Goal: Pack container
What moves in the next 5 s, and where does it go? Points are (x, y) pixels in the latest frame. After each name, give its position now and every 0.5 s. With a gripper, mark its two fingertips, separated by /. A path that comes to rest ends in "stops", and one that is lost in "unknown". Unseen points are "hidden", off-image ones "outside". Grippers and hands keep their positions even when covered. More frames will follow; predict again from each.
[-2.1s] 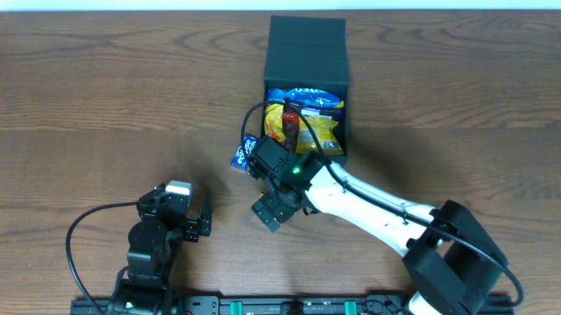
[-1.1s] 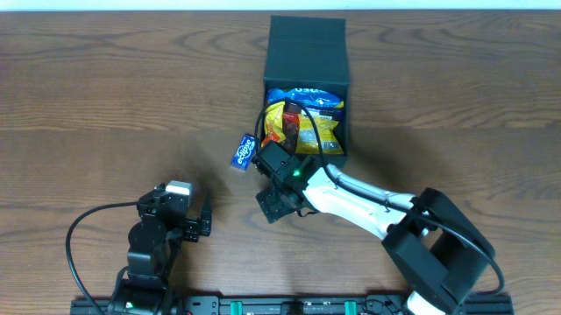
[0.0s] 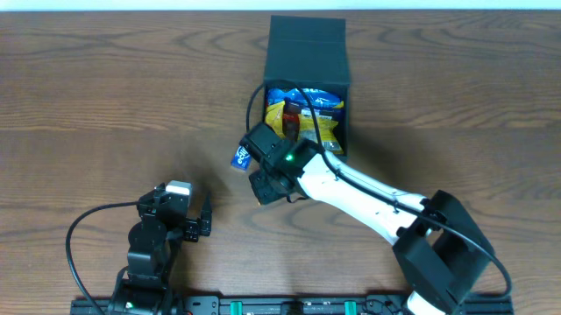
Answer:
small yellow snack packet: (265, 191) hidden hidden hidden hidden (298, 139) hidden hidden hidden (302, 135) (302, 134)
robot's right gripper: (261, 192)/(273, 187) (250, 160)/(264, 155) (281, 134)/(294, 131) (293, 128)/(305, 128) (293, 138)/(306, 139) (288, 137)/(312, 139) (262, 136)/(289, 138) (237, 135)/(262, 145) (236, 147)/(259, 155) (227, 156)/(249, 164) (230, 150)/(249, 160)

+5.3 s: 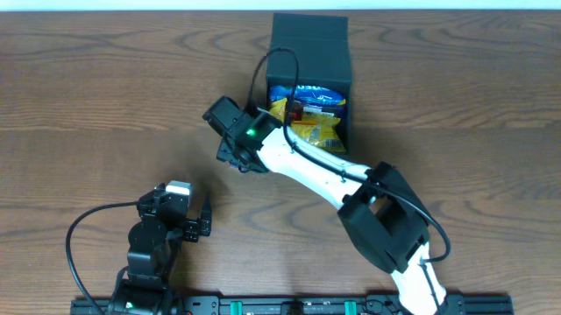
small yellow snack packet: (302, 134) (302, 134) (303, 134) (306, 133) (308, 132) (310, 131) (311, 130) stops
robot's right gripper: (227, 151)/(248, 159) (226, 150)/(235, 147) (254, 145)/(254, 145) (265, 143)/(265, 143) (230, 150)/(256, 158) (232, 141)/(260, 158) (233, 139)/(260, 155) (234, 147)/(260, 161) stops

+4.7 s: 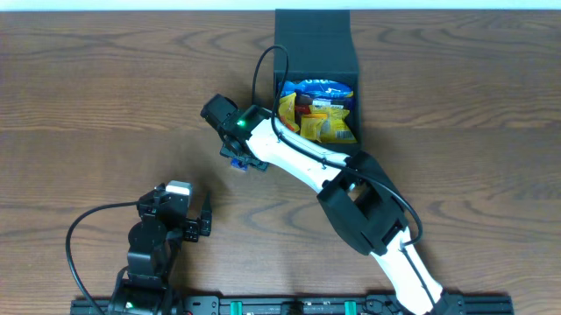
blue Eclipse gum pack: (245, 152) (245, 152) (245, 152) (244, 153) (243, 154) (242, 155) (244, 151) hidden (280, 122) (301, 124) (333, 128)
robot's right gripper: (237, 149)/(261, 159) (237, 149)/(260, 159) (238, 150)/(258, 157) (240, 151)/(256, 156) (241, 152)/(255, 157) (239, 154)/(252, 158) (235, 148)/(248, 151) (238, 132)/(252, 135) (258, 117)/(272, 120) (299, 111)/(313, 114) (338, 125)/(351, 128)

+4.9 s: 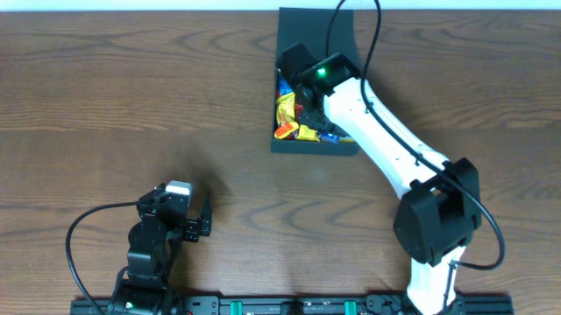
blue Eclipse gum pack: (331, 128) (340, 128) (344, 126) (347, 124) (350, 126) (349, 126) (349, 126) hidden hidden hidden hidden
robot's right gripper: (330, 122)/(343, 125) (343, 125)/(356, 129) (339, 119)/(352, 120) (341, 118)/(354, 117) (333, 120)/(356, 119) (336, 118)/(341, 118) (351, 120)/(351, 120) stops

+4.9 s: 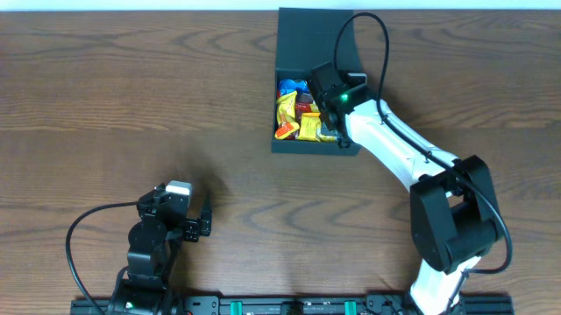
dark box with hinged lid: (316, 81) (316, 81) (316, 81) (315, 82) (308, 90) (295, 102) stops
small yellow snack packet: (309, 126) (309, 126) hidden hidden hidden hidden (300, 151) stops
robot's right gripper: (351, 122)/(351, 122) (343, 119)/(343, 119) (307, 123)/(307, 123) (291, 131)/(291, 131) (274, 145)/(274, 145) (284, 167)/(284, 167) (277, 122)/(277, 122) (373, 78)/(373, 78) (372, 71)/(372, 71) (363, 74)/(363, 74) (365, 79)/(365, 79)

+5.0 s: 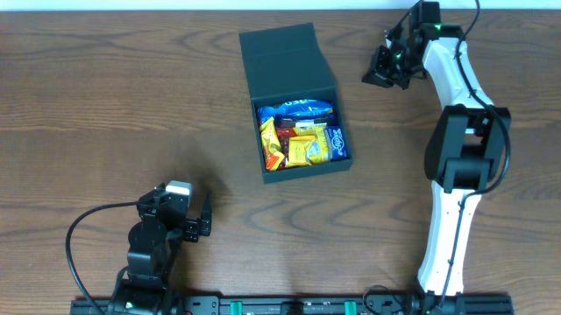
dark box with hinged lid: (295, 102) (295, 102) (295, 102) (287, 101) (278, 102) (278, 102) (272, 104) (255, 108) (257, 114) stops
blue Eclipse gum pack: (337, 143) (337, 143) (337, 143) (335, 136) (332, 130) (332, 130) (328, 127) (318, 118) (319, 129) stops
robot's right gripper: (365, 79)/(365, 79) (343, 79)/(343, 79) (326, 72)/(326, 72) (317, 63)/(317, 63) (312, 64)/(312, 64) (307, 72)/(307, 72) (293, 67)/(293, 67) (286, 66)/(286, 66) (299, 80)/(299, 80) (321, 108)/(321, 108) (343, 109)/(343, 109)

